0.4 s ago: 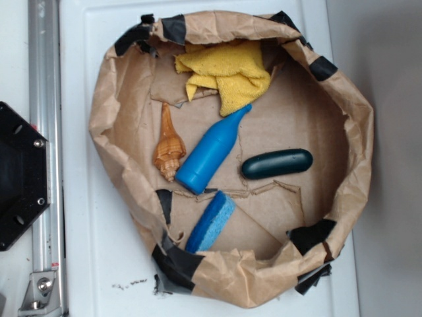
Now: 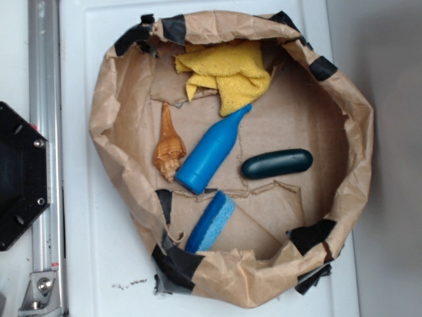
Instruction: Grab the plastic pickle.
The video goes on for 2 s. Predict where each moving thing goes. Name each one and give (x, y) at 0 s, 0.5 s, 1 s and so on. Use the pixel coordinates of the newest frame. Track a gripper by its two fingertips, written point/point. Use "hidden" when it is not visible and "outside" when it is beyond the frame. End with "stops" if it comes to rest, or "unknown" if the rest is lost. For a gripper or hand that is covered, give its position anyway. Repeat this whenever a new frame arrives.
black robot gripper: outside (93, 170)/(99, 216) (211, 143)/(218, 188) (271, 140)/(276, 182) (282, 145)/(286, 182)

